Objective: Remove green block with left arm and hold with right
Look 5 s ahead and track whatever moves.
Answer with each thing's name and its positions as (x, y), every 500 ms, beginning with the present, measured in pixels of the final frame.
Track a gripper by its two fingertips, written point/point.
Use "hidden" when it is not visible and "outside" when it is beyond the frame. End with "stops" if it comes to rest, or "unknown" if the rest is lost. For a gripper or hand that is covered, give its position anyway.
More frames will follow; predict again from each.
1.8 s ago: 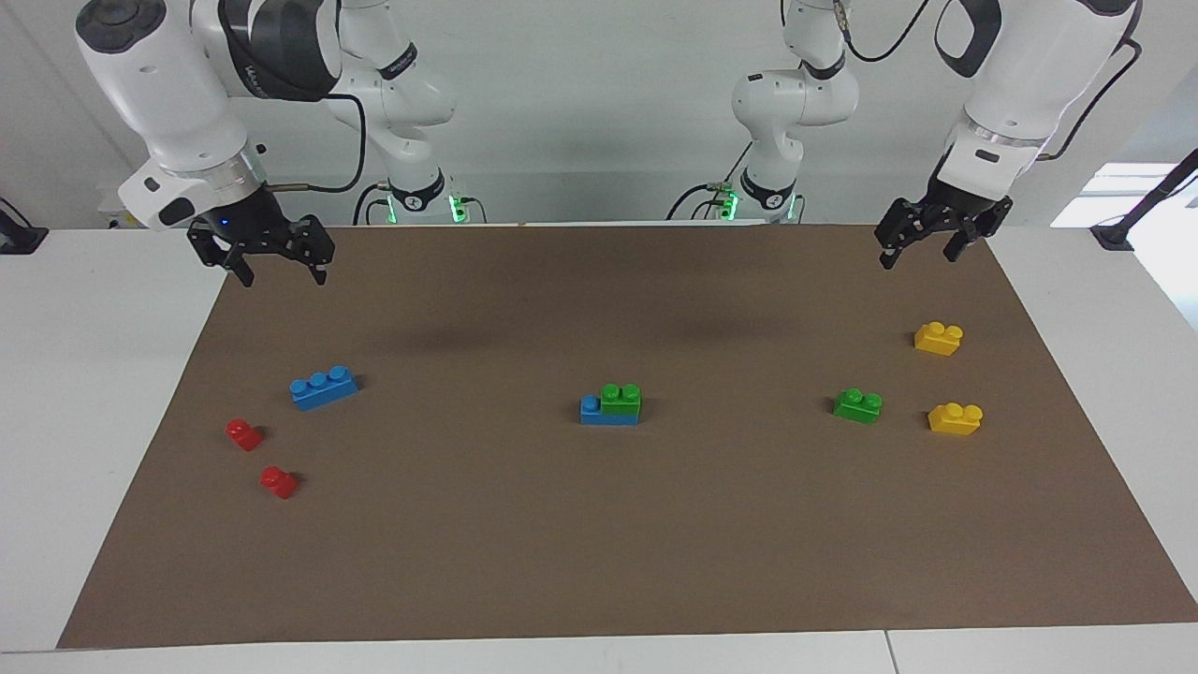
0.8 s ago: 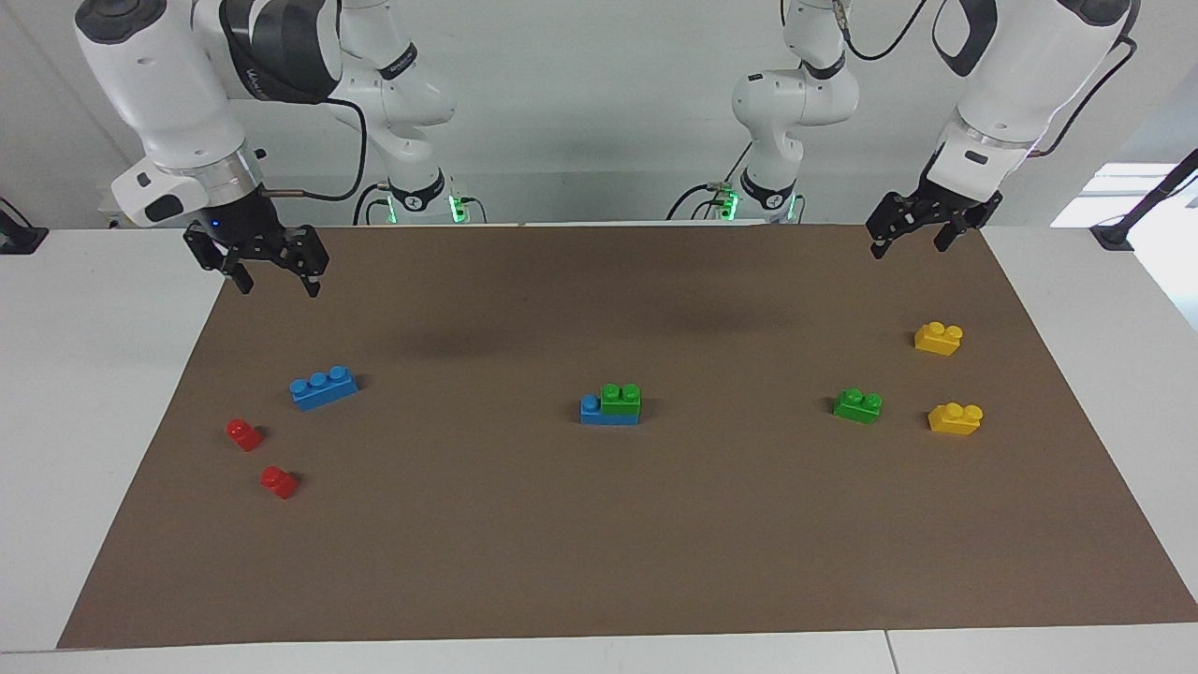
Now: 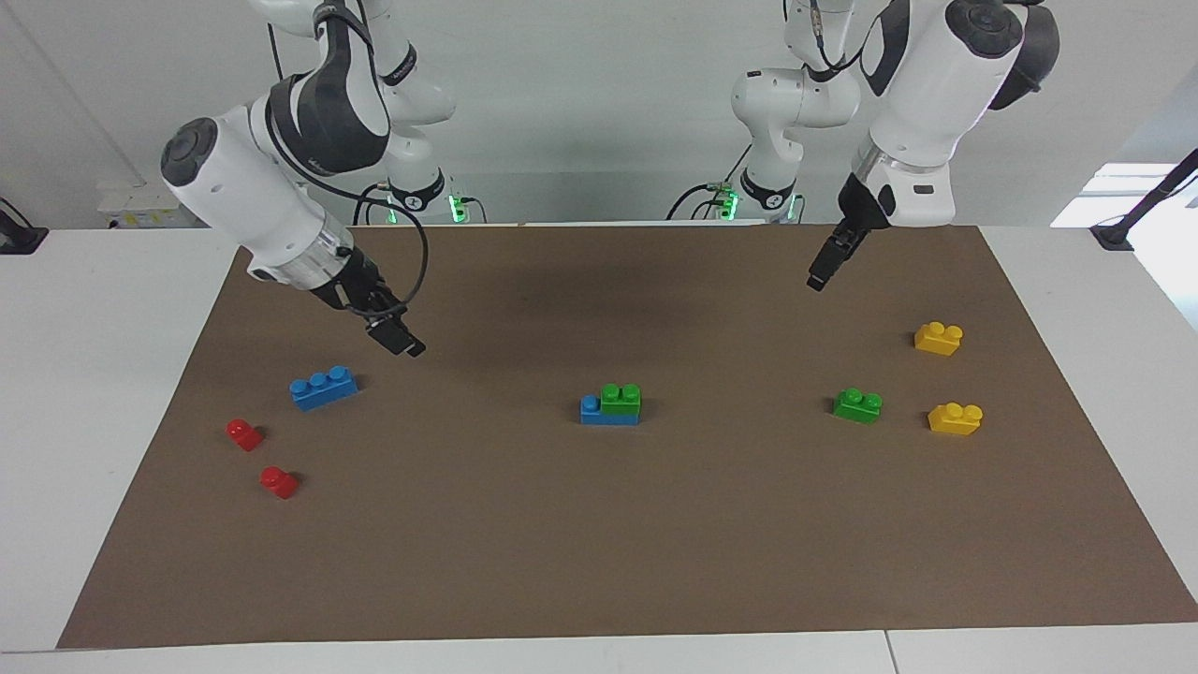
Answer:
robot's left gripper: (818, 286)/(846, 251) (735, 348)/(739, 303) (684, 370)/(674, 322) (650, 400)/(637, 353) (638, 417)/(624, 371) (638, 422)/(624, 376) (632, 418)/(619, 372) (628, 419)/(616, 375) (626, 418)/(615, 374) (624, 414)/(616, 379) (623, 410)/(620, 393)
robot's right gripper: (404, 315)/(420, 351) (491, 347)/(492, 391) (536, 360)/(532, 405) (556, 354)/(555, 400) (565, 367)/(565, 412) (576, 377)/(576, 421) (585, 383)/(584, 426) (583, 390)/(582, 432) (587, 391)/(586, 430) (592, 402)/(592, 422) (594, 404)/(594, 420)

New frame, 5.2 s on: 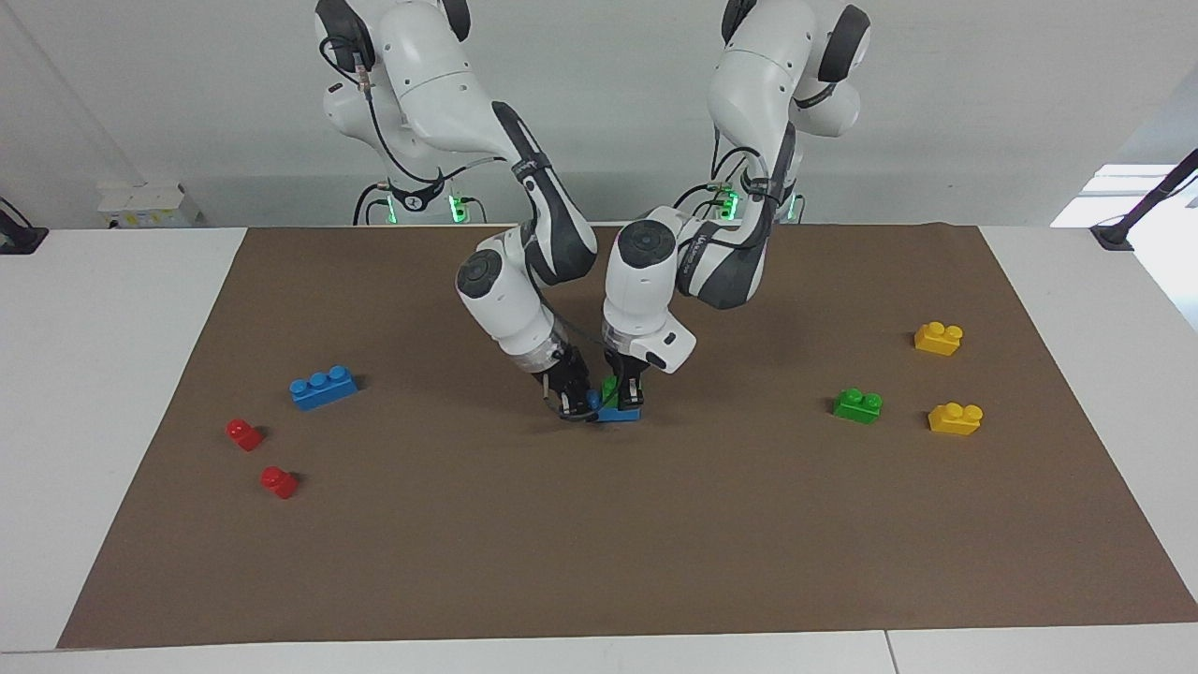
green block: (618, 393) (659, 368) (751, 341) (835, 335) (877, 341) (842, 348) (833, 346) stops
long blue block: (612, 406) (587, 411) (529, 417) (390, 410) (356, 412) (361, 428) stops
robot's left gripper: (623, 409)/(620, 392) (638, 381)/(635, 363) (750, 361)/(752, 343) (827, 351)/(839, 338) (861, 347)/(879, 343) (827, 355)/(844, 352) (816, 356)/(841, 352) (829, 344)/(877, 338) (867, 292)/(922, 286) (892, 257)/(948, 248) (893, 269)/(952, 260)
robot's right gripper: (594, 404)/(594, 420) (592, 408)/(592, 423) (512, 418)/(513, 435) (370, 411)/(370, 428) (340, 412)/(339, 429) (346, 429)/(345, 445) (345, 427)/(344, 448) (321, 402)/(318, 447) (293, 364)/(326, 393) (283, 290)/(347, 290) (265, 276)/(334, 272)

